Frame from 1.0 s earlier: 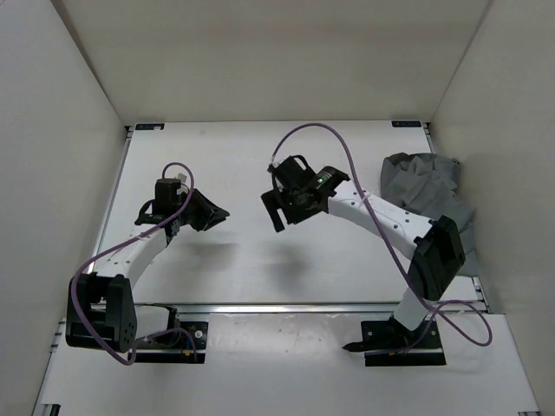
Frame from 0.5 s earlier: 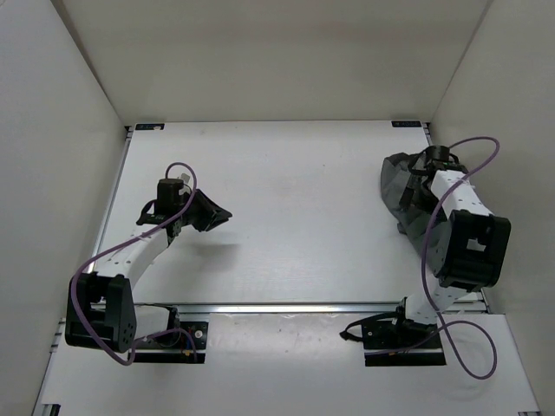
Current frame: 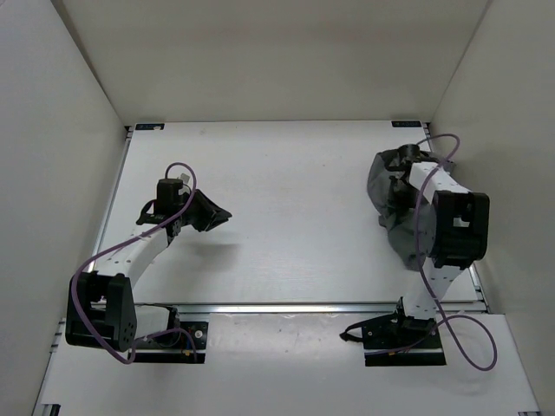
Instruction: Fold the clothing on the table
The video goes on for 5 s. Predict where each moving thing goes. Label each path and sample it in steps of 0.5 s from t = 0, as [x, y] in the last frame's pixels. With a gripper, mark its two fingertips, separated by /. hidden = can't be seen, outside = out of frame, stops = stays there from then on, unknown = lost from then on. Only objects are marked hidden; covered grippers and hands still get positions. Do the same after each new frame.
grey pleated skirt: [410, 205] [302, 159] [302, 193] [304, 227] [298, 237] [286, 226] [274, 215] [274, 215] [274, 214] [288, 199] [286, 218]
left gripper: [232, 215]/[228, 220] [215, 196]/[210, 202] [235, 229]/[227, 234] [256, 263]/[245, 267] [262, 276]/[249, 280] [254, 270]/[241, 275] [247, 264]/[234, 270] [241, 259]/[232, 264] [235, 255]/[229, 259] [222, 177]/[218, 181] [229, 162]/[225, 167]
right gripper: [392, 205]/[401, 210] [344, 158]/[347, 162] [346, 210]/[352, 214] [350, 264]/[358, 267] [349, 279]/[360, 283] [344, 262]/[359, 266] [340, 247]/[357, 250] [339, 245]/[350, 248] [338, 243]/[343, 246] [358, 183]/[361, 187] [350, 164]/[353, 168]

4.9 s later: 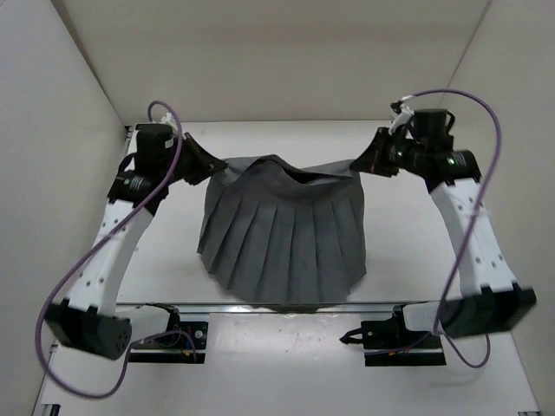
grey pleated skirt: [284, 231] [297, 149] [295, 176] [293, 206] [298, 210] [304, 201] [307, 201] [297, 204] [284, 209] stops
left gripper: [228, 164]/[225, 168] [232, 153]/[229, 157] [231, 187]/[228, 191] [230, 223]/[226, 226] [232, 216]/[225, 224] [234, 208]/[222, 219] [238, 222]/[230, 229] [251, 229]/[247, 233] [254, 232]/[249, 236] [249, 233]/[244, 237] [230, 215]/[225, 221]
right gripper: [349, 166]/[352, 170] [355, 153]/[357, 157] [351, 191]/[354, 195] [346, 230]/[350, 234] [346, 221]/[355, 227] [353, 210]/[367, 220] [364, 223]/[371, 230] [330, 203]/[335, 206] [280, 220]/[285, 222] [261, 235]/[266, 237] [266, 234]/[273, 235]

